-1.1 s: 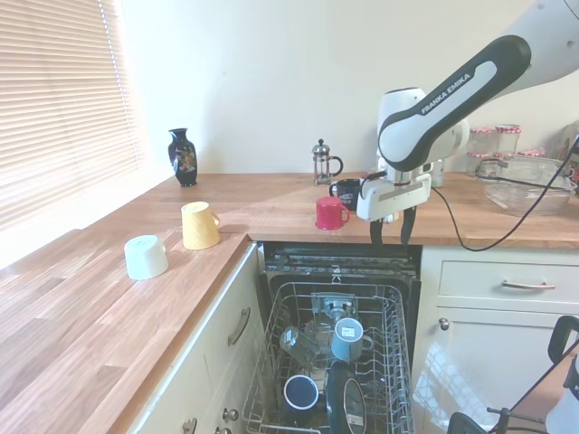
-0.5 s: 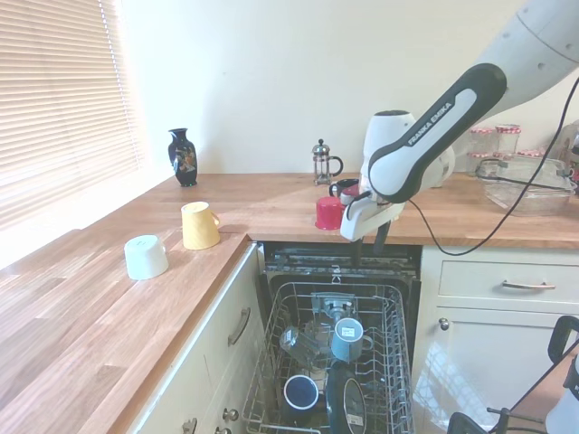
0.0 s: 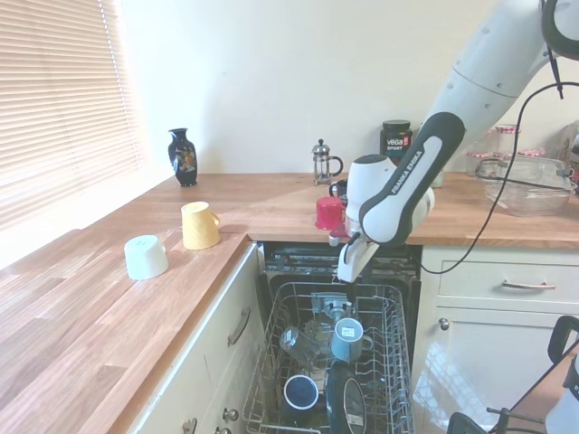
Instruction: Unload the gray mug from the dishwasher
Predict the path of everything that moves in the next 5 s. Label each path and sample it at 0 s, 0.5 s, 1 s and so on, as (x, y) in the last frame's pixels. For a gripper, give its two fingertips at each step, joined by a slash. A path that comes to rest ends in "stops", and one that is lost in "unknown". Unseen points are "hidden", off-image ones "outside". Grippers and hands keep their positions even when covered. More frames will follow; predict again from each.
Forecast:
gray mug: (349, 340) (349, 340) (349, 340) (349, 340) (349, 340) (348, 340) (348, 339) (344, 336) (341, 332) (341, 326) (343, 307)
robot gripper: (352, 303)/(365, 285) (362, 332)/(373, 311) (355, 354)/(365, 332) (359, 355)/(370, 334) (360, 360)/(371, 339) (356, 359)/(366, 338) (356, 358)/(365, 339) (356, 350)/(362, 337) (356, 343)/(360, 335) (358, 335)/(360, 331) (359, 318)/(362, 314)

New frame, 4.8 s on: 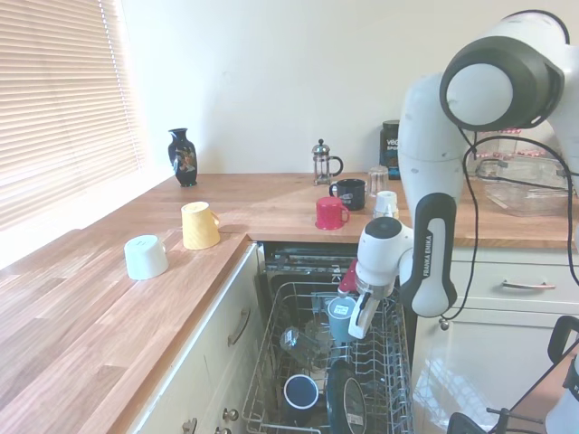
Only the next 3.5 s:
gray mug: (345, 319) (340, 288) (344, 239) (389, 203) (415, 222) (414, 218) (413, 214) (412, 211)
robot gripper: (361, 330)/(364, 325) (356, 301)/(359, 296) (356, 256)/(361, 252) (403, 222)/(408, 219) (426, 241)/(432, 238) (424, 237)/(431, 234) (422, 233)/(429, 230) (421, 230)/(427, 227)

